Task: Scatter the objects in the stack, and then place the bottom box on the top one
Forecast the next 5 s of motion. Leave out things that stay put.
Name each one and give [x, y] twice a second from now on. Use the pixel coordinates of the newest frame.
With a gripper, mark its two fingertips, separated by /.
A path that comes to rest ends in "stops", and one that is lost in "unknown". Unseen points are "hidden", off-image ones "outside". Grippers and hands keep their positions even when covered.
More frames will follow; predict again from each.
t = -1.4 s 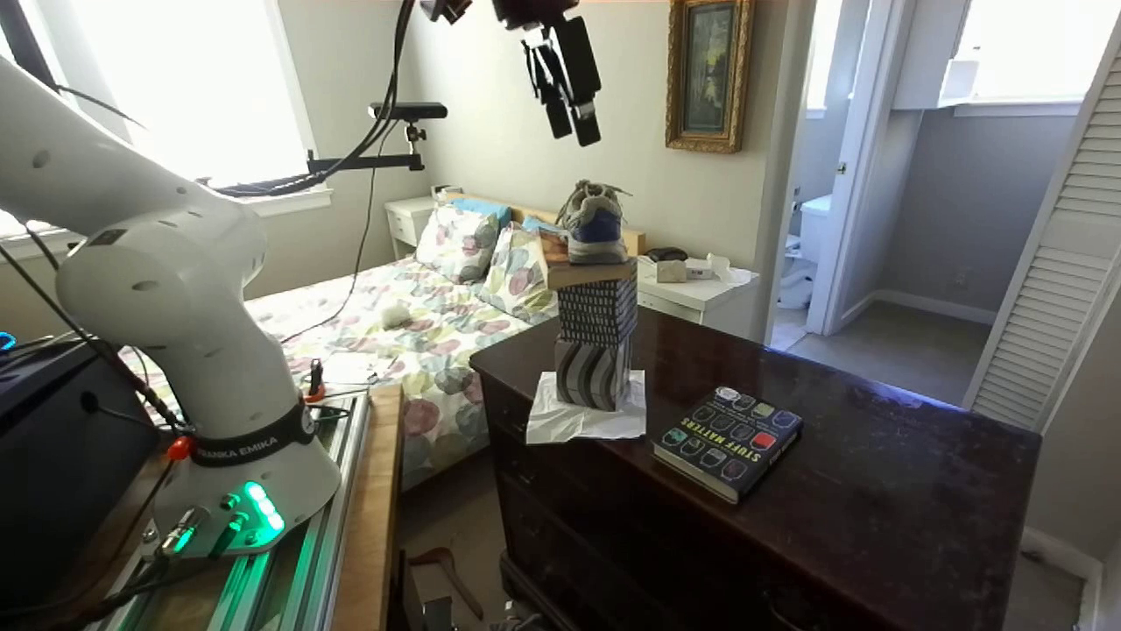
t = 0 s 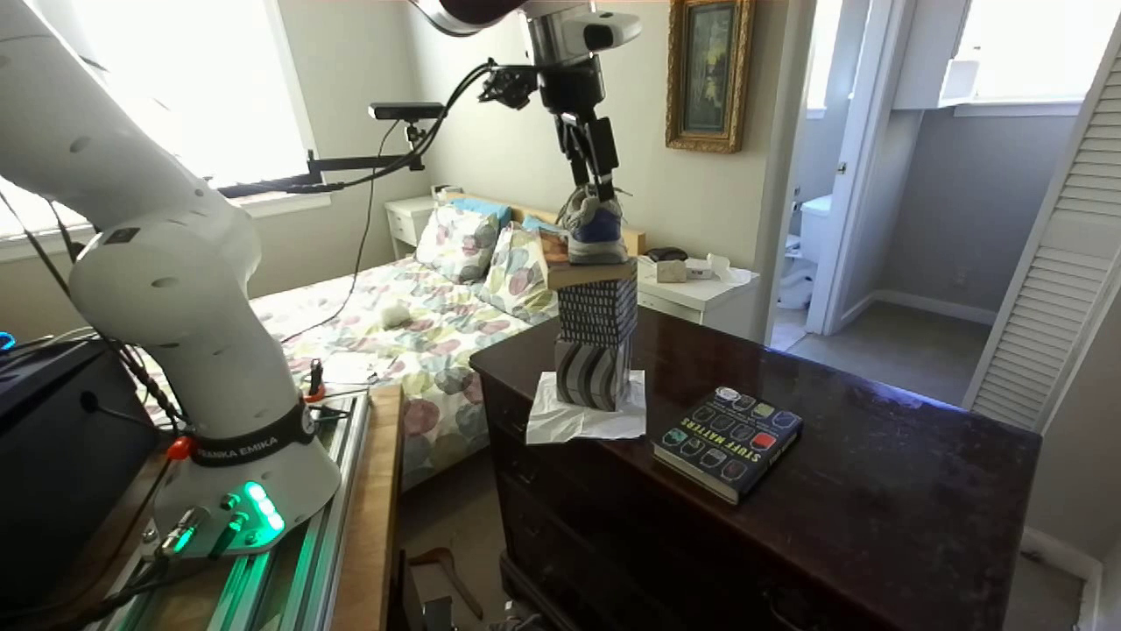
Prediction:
gray and blue sneaker: [592, 223] [592, 223] [592, 223] [591, 223] [583, 223] [586, 216] [602, 206] [627, 197] [669, 228] [703, 275] [739, 317]
gripper: [608, 200]/[586, 186] [607, 211]/[590, 194] [607, 219]/[592, 201] [603, 226]/[596, 216] [603, 226]/[600, 222] [605, 222]/[602, 217] [614, 200]/[611, 195] [639, 196]/[638, 191] [667, 230]/[669, 223] [692, 284]/[698, 275] [726, 335]/[733, 325]

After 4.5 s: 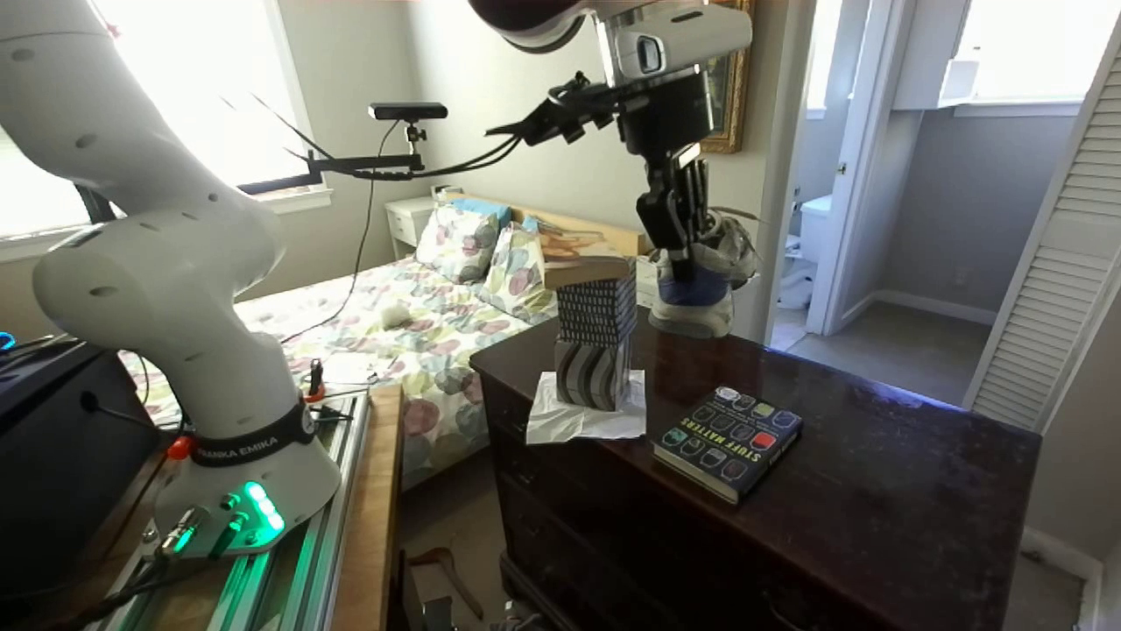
gray and blue sneaker: [701, 272] [739, 316] [734, 324] [750, 347] [805, 391] [848, 435] [874, 473] [881, 505] [884, 516] stops
gripper: [689, 281]/[695, 273] [726, 332]/[733, 322] [724, 340]/[730, 329] [734, 363]/[741, 352] [792, 415]/[798, 403] [838, 463]/[844, 450] [863, 503]/[870, 490] [871, 532]/[877, 519] [877, 535]/[885, 520] [893, 514]/[916, 473] [873, 429]/[894, 380]

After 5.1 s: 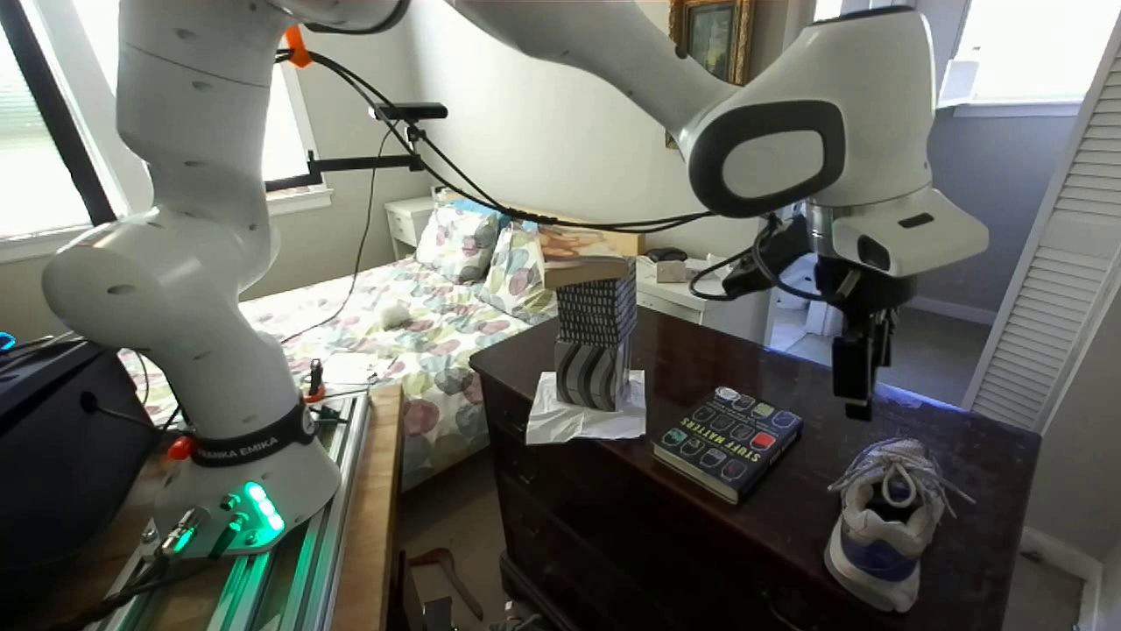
gripper: [863, 419]/[881, 369] [761, 365]/[765, 317] [686, 347]/[683, 300] [639, 322]/[631, 274] [631, 317]/[622, 271] [638, 313]/[627, 263] [626, 302]/[612, 248] [597, 292]/[583, 239] [584, 300]/[570, 247] [582, 296]/[571, 244] [575, 282]/[569, 254]

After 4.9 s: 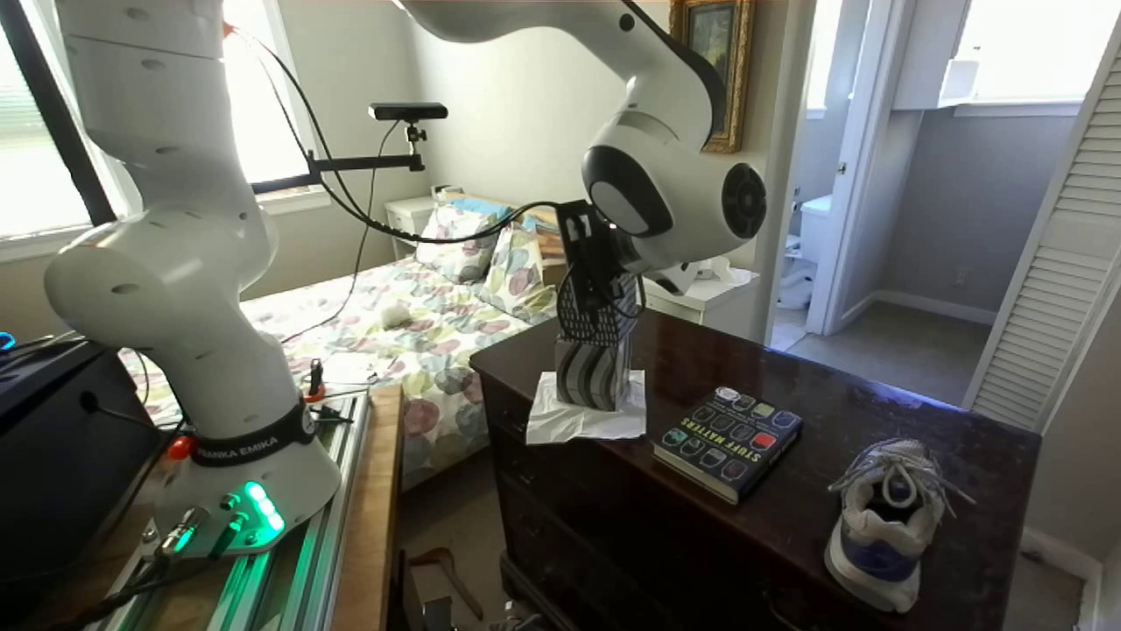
paperback book with portrait cover: [582, 258] [582, 256] [585, 252] [596, 245] [615, 236] [642, 231] [684, 237] [709, 257] [719, 290] [724, 324] [726, 352]
gripper: [576, 285]/[569, 251] [573, 273]/[570, 257] [578, 267]/[573, 250] [580, 252]/[575, 236] [593, 232]/[587, 217] [637, 226]/[632, 210] [681, 231]/[677, 215] [702, 250]/[701, 233] [713, 281]/[715, 264] [708, 315]/[713, 299] [706, 338]/[713, 321]

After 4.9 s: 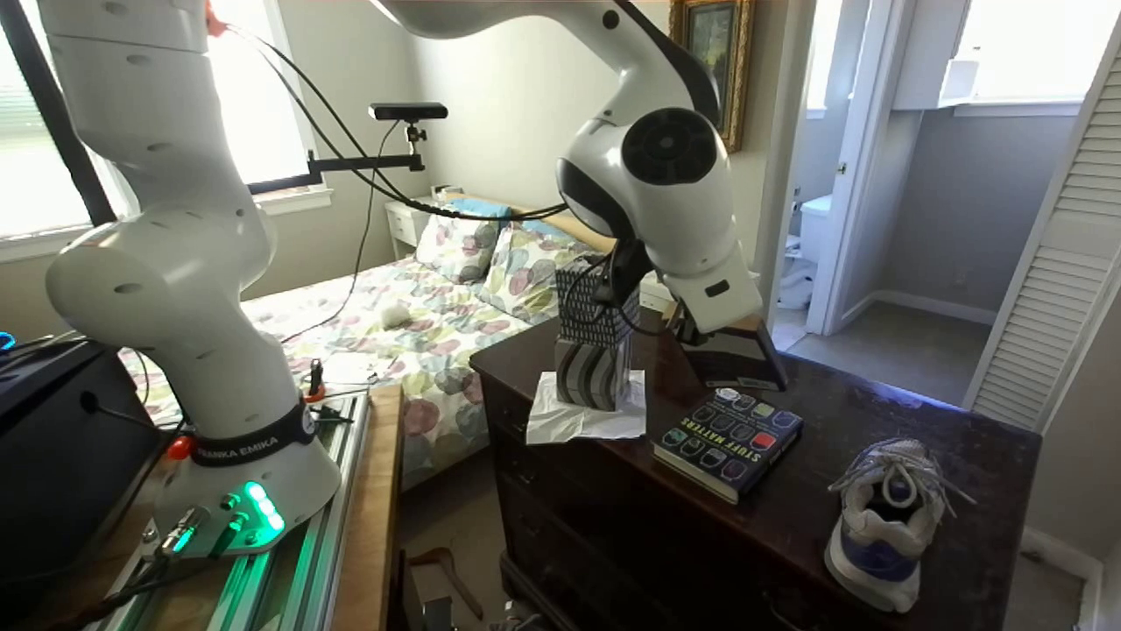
paperback book with portrait cover: [727, 347] [723, 365] [718, 382] [716, 387] [716, 389] [716, 391] [718, 391] [724, 392] [725, 411] [723, 422] [723, 422]
gripper: [706, 336]/[713, 319] [704, 345]/[712, 329] [696, 368]/[704, 353] [695, 377]/[704, 362] [688, 389]/[698, 374] [685, 394]/[696, 380] [685, 395]/[696, 382] [692, 399]/[703, 386] [681, 411]/[704, 383] [670, 414]/[707, 372] [662, 380]/[687, 335]

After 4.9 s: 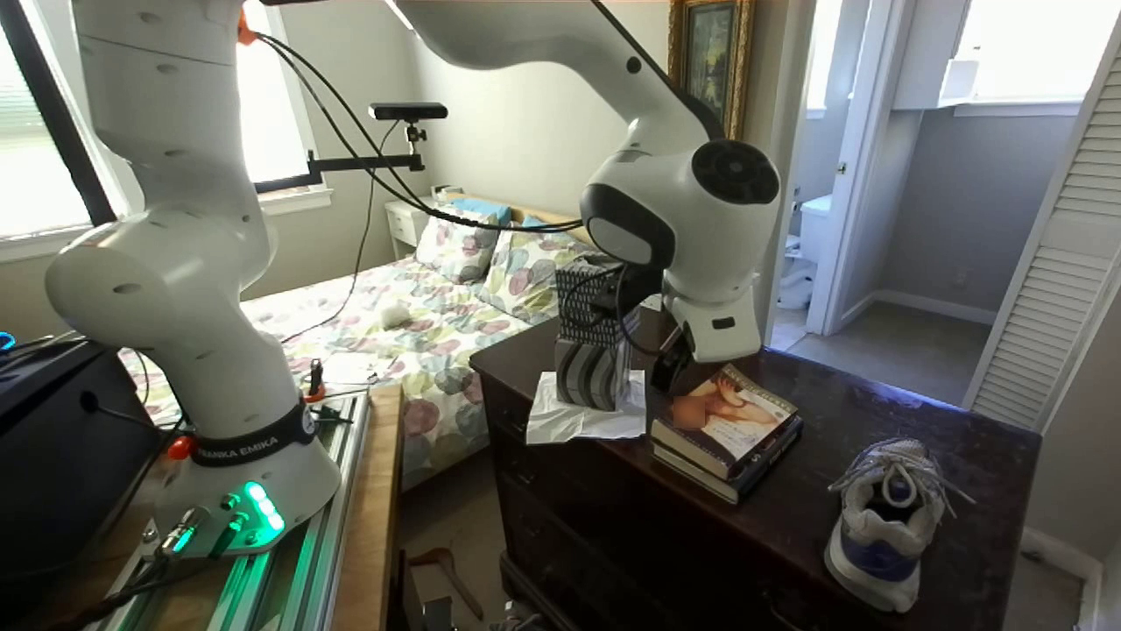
checker-patterned tissue box: [597, 301] [597, 301] [597, 301] [597, 301] [597, 301] [597, 301] [603, 289] [609, 274] [639, 275] [663, 286] [671, 313]
gripper: [666, 389]/[696, 345] [650, 357]/[661, 312] [653, 320]/[642, 280] [652, 296]/[626, 262] [644, 290]/[612, 260] [637, 296]/[606, 271] [629, 293]/[616, 282] [627, 282]/[624, 280] [653, 275]/[651, 273] [676, 292]/[675, 290] [679, 319]/[678, 318]

